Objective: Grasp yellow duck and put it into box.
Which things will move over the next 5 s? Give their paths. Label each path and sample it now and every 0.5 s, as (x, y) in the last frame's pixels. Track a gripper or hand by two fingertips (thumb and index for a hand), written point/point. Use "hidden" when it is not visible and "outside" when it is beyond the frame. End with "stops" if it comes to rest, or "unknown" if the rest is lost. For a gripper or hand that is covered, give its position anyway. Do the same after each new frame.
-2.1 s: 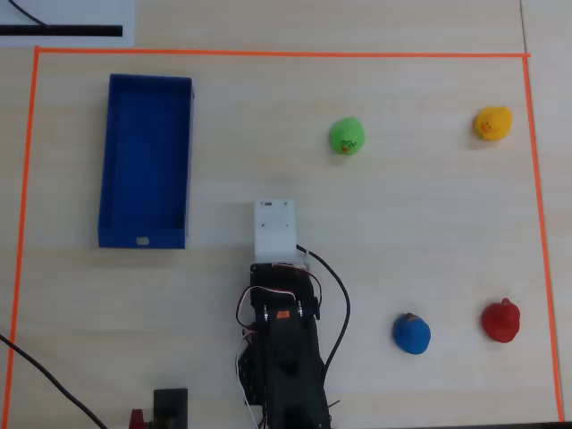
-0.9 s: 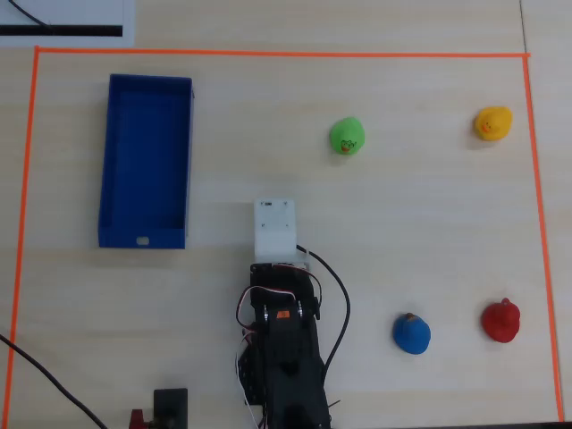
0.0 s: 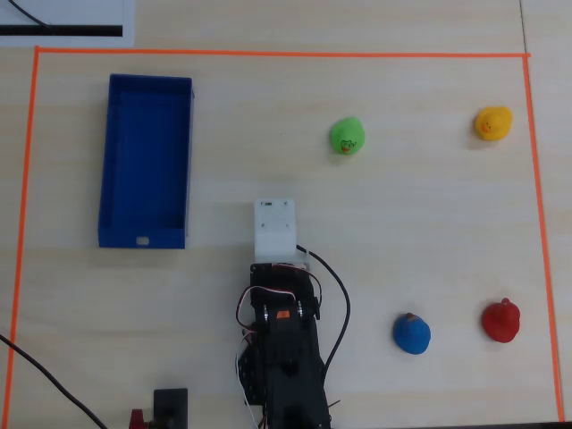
gripper: (276, 267)/(276, 267) (276, 267)/(276, 267) (279, 243)/(279, 242) (297, 207)/(297, 207) (369, 123)/(369, 122) (429, 125)/(428, 125) (452, 149)/(445, 140) (466, 156)/(447, 129) (485, 140)/(464, 111) (486, 144)/(462, 113) (500, 144)/(477, 113)

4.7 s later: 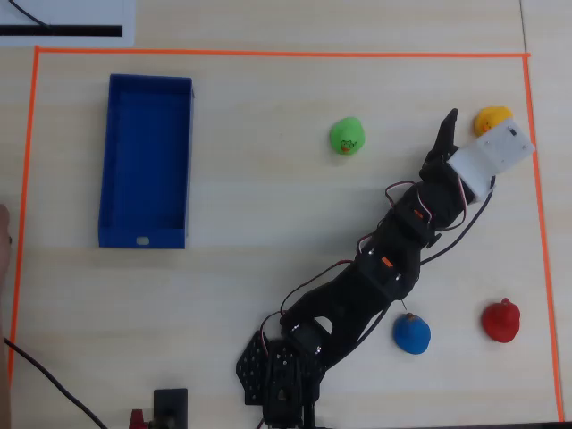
yellow rubber duck: (493, 123) (493, 123) (493, 123) (495, 123) (497, 125) (470, 130) (370, 203) (234, 193) hidden hidden hidden
human hand: (0, 234)/(1, 208) (0, 214)/(4, 191) (0, 198)/(2, 173) (0, 189)/(2, 166) (0, 186)/(2, 163) outside outside outside outside outside outside
gripper: (490, 142)/(466, 112) (502, 145)/(480, 115) (512, 142)/(490, 111) (511, 136)/(488, 105) (505, 128)/(501, 124) (489, 123)/(487, 118) (365, 213)/(361, 210) (239, 186)/(233, 185) (147, 168)/(141, 168) (122, 173)/(97, 175) (153, 127)/(152, 127)

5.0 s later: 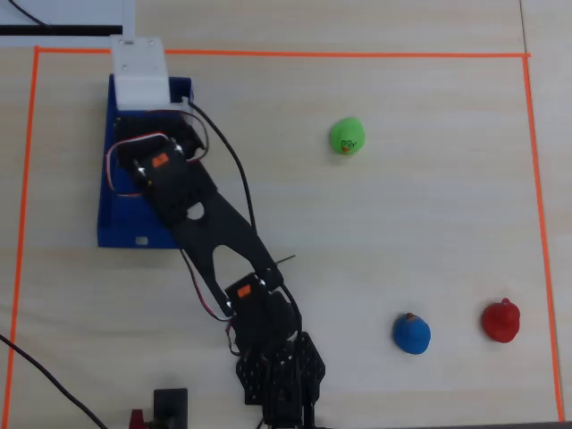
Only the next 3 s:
gripper: (153, 127)/(152, 127) (266, 197)/(266, 197) (271, 257)/(271, 257) (273, 267)/(273, 267) stops

